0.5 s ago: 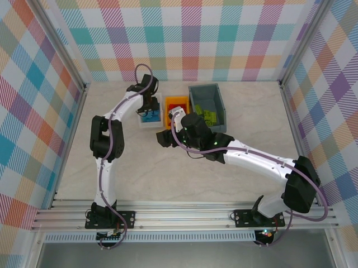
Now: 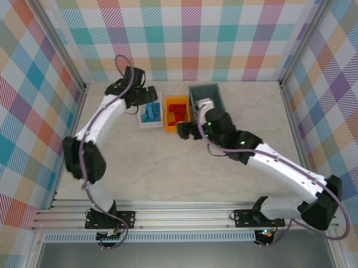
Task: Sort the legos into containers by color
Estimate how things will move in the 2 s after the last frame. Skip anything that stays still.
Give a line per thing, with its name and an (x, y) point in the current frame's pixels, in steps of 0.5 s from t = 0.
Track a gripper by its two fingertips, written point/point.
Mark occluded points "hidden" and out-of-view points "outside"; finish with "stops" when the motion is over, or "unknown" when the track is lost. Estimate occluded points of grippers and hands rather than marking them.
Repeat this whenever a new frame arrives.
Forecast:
robot's left gripper: (133, 101)/(151, 96) (100, 142)/(121, 133) (104, 143)/(123, 138) (110, 138)/(128, 134) (110, 135)/(129, 132)
robot's right gripper: (180, 123)/(200, 117) (252, 125)/(275, 133) (238, 135)/(258, 136) (238, 131)/(257, 133) (239, 130)/(258, 132)

